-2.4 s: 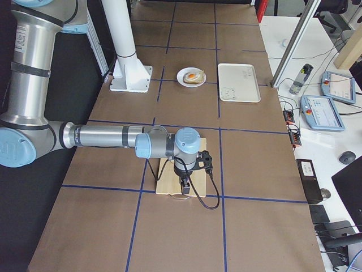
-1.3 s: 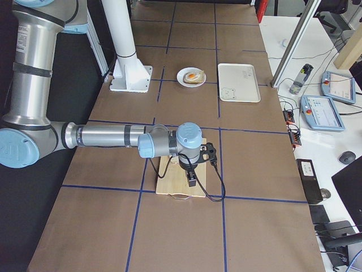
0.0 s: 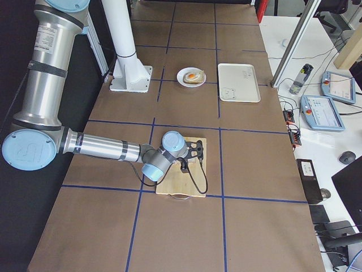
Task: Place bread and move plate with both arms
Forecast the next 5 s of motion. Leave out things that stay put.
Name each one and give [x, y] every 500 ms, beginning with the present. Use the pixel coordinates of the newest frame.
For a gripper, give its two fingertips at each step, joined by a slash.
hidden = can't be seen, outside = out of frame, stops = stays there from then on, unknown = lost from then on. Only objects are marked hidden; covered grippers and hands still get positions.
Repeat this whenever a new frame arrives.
plain bread slice: [183, 156] [183, 156] [183, 156] [183, 156] [183, 155] [183, 155] [184, 149] [194, 134] [202, 115] [204, 92] [207, 70]
robot's right gripper: [186, 152]/[187, 168] [180, 153]/[181, 168] [178, 154]/[179, 167] [178, 154]/[179, 166] [177, 161]/[177, 162] [177, 161]/[177, 161] [177, 153]/[177, 153] [182, 138]/[183, 139] [197, 113]/[197, 114] [206, 88]/[206, 88] [202, 71]/[202, 72]

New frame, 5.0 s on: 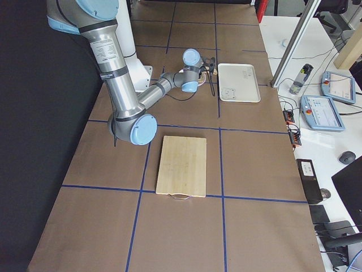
plain bread slice: [208, 69] [202, 70] [197, 72] [194, 73] stops
robot's left gripper: [186, 5]/[184, 8] [186, 5]/[184, 8] [186, 5]/[184, 8] [186, 5]/[184, 8] [186, 5]/[184, 8] [189, 5]/[187, 8] [197, 3]/[193, 6] [201, 3]/[198, 6] [201, 11]/[199, 14] [196, 28]/[196, 29] [191, 48]/[193, 47]
robot's right gripper: [201, 71]/[201, 71] [191, 70]/[191, 71] [185, 74]/[185, 74] [185, 77]/[185, 77] [186, 78]/[186, 80] [196, 75]/[193, 86] [212, 88]/[212, 100] [217, 120]/[223, 134] [200, 160]/[209, 177] [184, 173]/[189, 192] [184, 172]/[189, 192]

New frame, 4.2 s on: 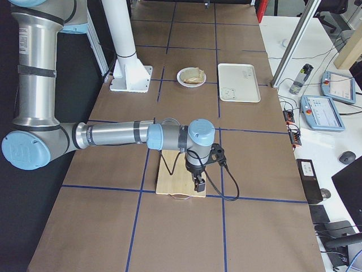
white plate with egg toast: [191, 77] [191, 77] [191, 77] [191, 77] [191, 77] [191, 77] [191, 77] [191, 77] [191, 77] [192, 77] [198, 75]
robot's left gripper: [200, 17]/[199, 19] [193, 36]/[195, 36] [189, 53]/[191, 51] [185, 66]/[187, 63] [179, 74]/[181, 71] [180, 77]/[181, 75] [181, 77]/[182, 75] [181, 77]/[182, 77] [182, 78]/[182, 78] [182, 77]/[182, 77] [187, 73]/[187, 73]
robot's right gripper: [190, 170]/[197, 189] [184, 173]/[189, 192] stops

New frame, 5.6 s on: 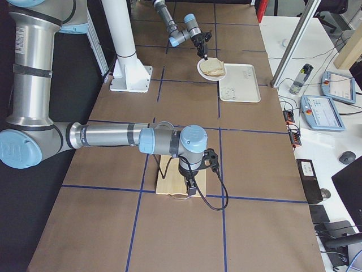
plain bread slice: [212, 66] [232, 71] [243, 75] [245, 76] [243, 76] stops
white plate with egg toast: [212, 69] [232, 74] [243, 78] [245, 79] [243, 79] stops
robot's left gripper: [200, 69]/[201, 69] [218, 74]/[219, 74] [228, 79]/[229, 79] [228, 79]/[228, 78] [225, 78]/[226, 77] [221, 71]/[227, 68] [222, 51]/[228, 49] [219, 34]/[221, 34] [216, 19]/[215, 22] [213, 3]/[210, 7] outside/[197, 3]

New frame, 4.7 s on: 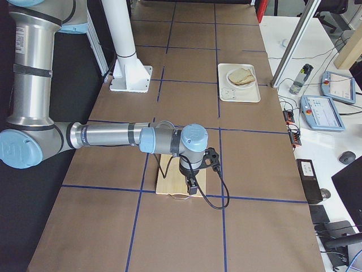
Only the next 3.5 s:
robot's left gripper: outside/[205, 3] outside/[191, 3] outside/[190, 4] stops

